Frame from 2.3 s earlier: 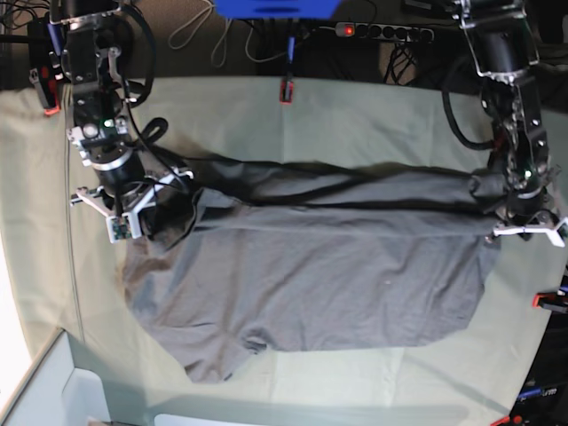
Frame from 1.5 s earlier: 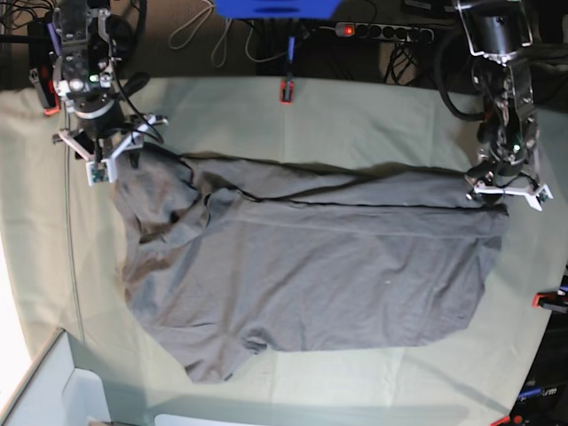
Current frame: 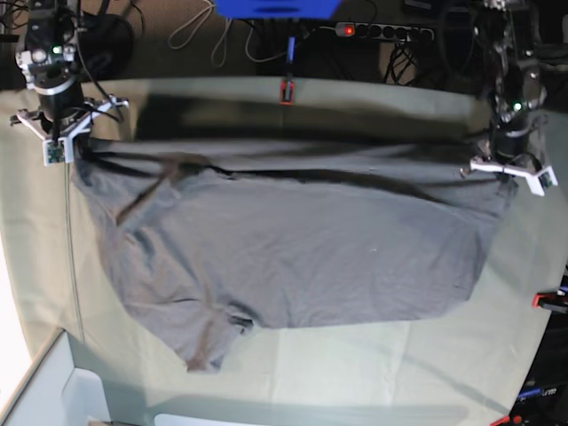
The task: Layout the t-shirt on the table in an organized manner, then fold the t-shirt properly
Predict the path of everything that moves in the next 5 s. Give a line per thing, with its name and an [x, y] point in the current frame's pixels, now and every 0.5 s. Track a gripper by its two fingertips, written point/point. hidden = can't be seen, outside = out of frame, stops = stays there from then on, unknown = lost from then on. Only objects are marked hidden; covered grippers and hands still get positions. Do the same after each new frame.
gray t-shirt: [287, 236] [286, 212] [287, 198] stops
robot's left gripper: [505, 178]/[504, 179] [514, 154]/[513, 154] [505, 128]/[504, 129] [511, 120]/[491, 135] [523, 143]/[501, 158] [524, 150]/[503, 165] [527, 163]/[506, 178] [525, 160]/[504, 176] [525, 161]/[504, 177] [537, 159]/[516, 176] [539, 163]/[519, 180]
robot's right gripper: [81, 155]/[78, 155] [86, 121]/[83, 121] [113, 89]/[110, 90] [88, 92]/[71, 92] [153, 103]/[126, 109] [189, 127]/[161, 134] [202, 120]/[174, 129] [204, 115]/[176, 124] [191, 133]/[190, 133] [177, 137]/[176, 137] [200, 97]/[199, 97]

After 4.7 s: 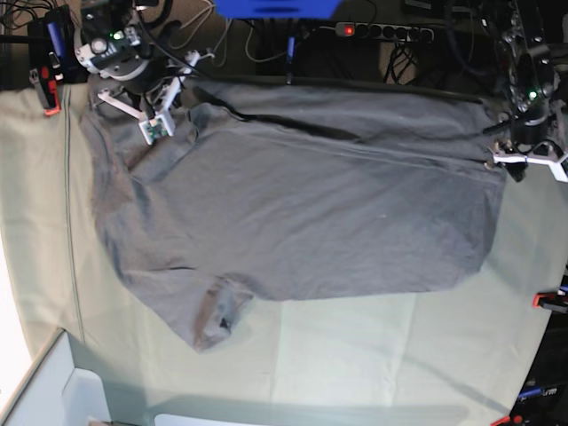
robot's left gripper: [538, 159]/[518, 176] [540, 162]/[520, 179] [546, 179]/[526, 197] [537, 242]/[507, 271] [483, 255]/[451, 270] [432, 261]/[428, 261] [487, 241]/[473, 247] [482, 252]/[453, 266] [447, 260]/[446, 260] [431, 230]/[429, 230] [457, 246]/[431, 251]
robot's right gripper: [176, 106]/[175, 106] [207, 99]/[206, 99] [188, 179]/[187, 180] [182, 156]/[181, 156] [180, 147]/[179, 147] [180, 148]/[179, 148] stops

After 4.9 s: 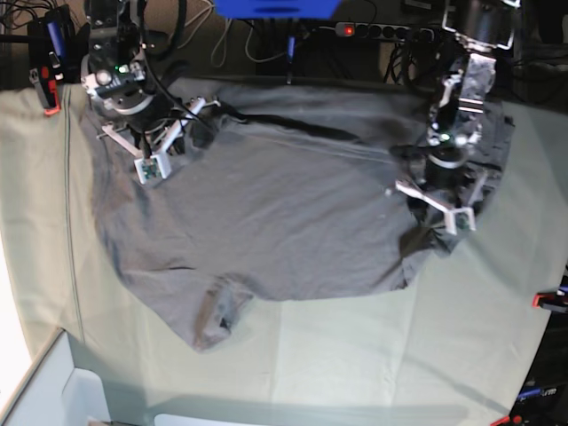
gray t-shirt: [282, 194] [282, 194] [280, 190] [280, 188] [284, 189] [286, 189] [288, 188] [288, 188] [289, 188] [290, 188] [290, 181]
robot's left gripper: [448, 222]/[422, 226] [444, 263]/[420, 271] [461, 209]/[437, 216] [467, 214]/[447, 220] [469, 255]/[468, 255] [497, 263]/[496, 264] [497, 263]/[496, 264] [498, 263]/[496, 263] [506, 259]/[505, 260] stops
robot's right gripper: [181, 152]/[180, 152] [181, 156]/[180, 156] [179, 157]/[178, 157] [180, 165]/[179, 165] [163, 226]/[161, 226] [136, 267]/[112, 270] [120, 264]/[96, 262] [120, 273]/[96, 271] [126, 267]/[102, 265] [143, 270]/[118, 268] [133, 266]/[131, 266]

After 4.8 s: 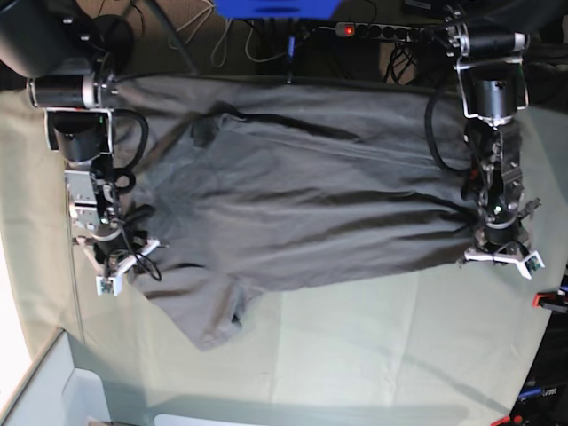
gray t-shirt: [291, 188] [289, 171] [287, 160] [287, 160] [288, 160] [289, 160] [289, 160] [289, 160] [288, 165] [289, 169] [290, 161]
robot's left gripper: [505, 259]/[504, 260] [495, 256]/[494, 257] [495, 235]/[494, 235] [495, 233]/[494, 234] [495, 235]/[494, 236] [494, 236]/[493, 236] [495, 239]/[494, 240] [496, 239]/[495, 240] [499, 252]/[497, 253] [509, 282]/[508, 283] [509, 274]/[508, 274]
robot's right gripper: [138, 268]/[127, 267] [100, 235]/[99, 235] [104, 177]/[98, 177] [109, 203]/[79, 200] [129, 229]/[101, 227] [152, 225]/[125, 227] [154, 225]/[130, 227] [144, 226]/[142, 226] [124, 274]/[123, 274] [120, 287]/[119, 287] [131, 265]/[130, 265]

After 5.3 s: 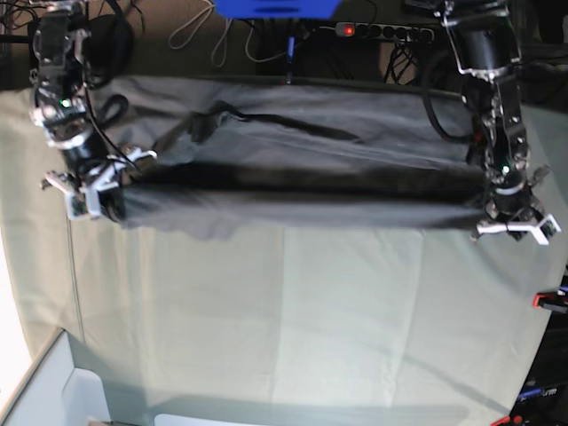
gray t-shirt: [290, 156] [290, 148] [290, 144] [290, 141] [290, 140] [290, 140] [290, 140] [290, 140] [284, 140] [270, 140] [256, 139]
robot's left gripper: [519, 237]/[518, 238] [518, 199]/[517, 200] [511, 177]/[510, 178] [510, 173]/[509, 174] [503, 151]/[486, 168] [518, 167]/[501, 184] [530, 144]/[499, 173] [508, 139]/[481, 159] [497, 147]/[491, 151] [481, 165]/[478, 167] [353, 165]/[350, 165]
robot's right gripper: [124, 218]/[122, 219] [126, 176]/[124, 177] [121, 143]/[120, 144] [115, 124]/[114, 124] [117, 127]/[106, 130] [113, 141]/[94, 144] [131, 141]/[112, 144] [131, 141]/[112, 144] [131, 141]/[112, 145] [131, 142]/[112, 145] [130, 151]/[111, 154]

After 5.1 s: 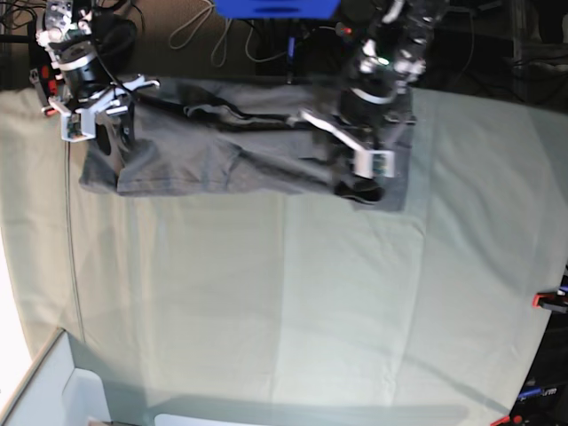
gray t-shirt: [253, 139] [234, 139] [233, 139] [233, 139] [232, 139] [231, 139] [231, 138] [232, 138] [232, 138] [235, 138] [237, 138]
robot's left gripper: [334, 161]/[330, 161] [256, 152]/[252, 151] [265, 142]/[243, 133] [305, 178]/[267, 166] [258, 127]/[226, 110] [291, 196]/[254, 182] [460, 211]/[425, 216] [479, 217]/[444, 224] [481, 216]/[446, 223] [481, 213]/[446, 221] [510, 222]/[476, 232]
robot's right gripper: [130, 148]/[111, 151] [130, 149]/[111, 152] [126, 150]/[107, 153] [126, 150]/[107, 153] [111, 157]/[92, 159] [91, 158]/[63, 158] [120, 141]/[88, 138] [138, 141]/[106, 140] [116, 142]/[85, 138] [135, 142]/[117, 141] [133, 143]/[128, 144]

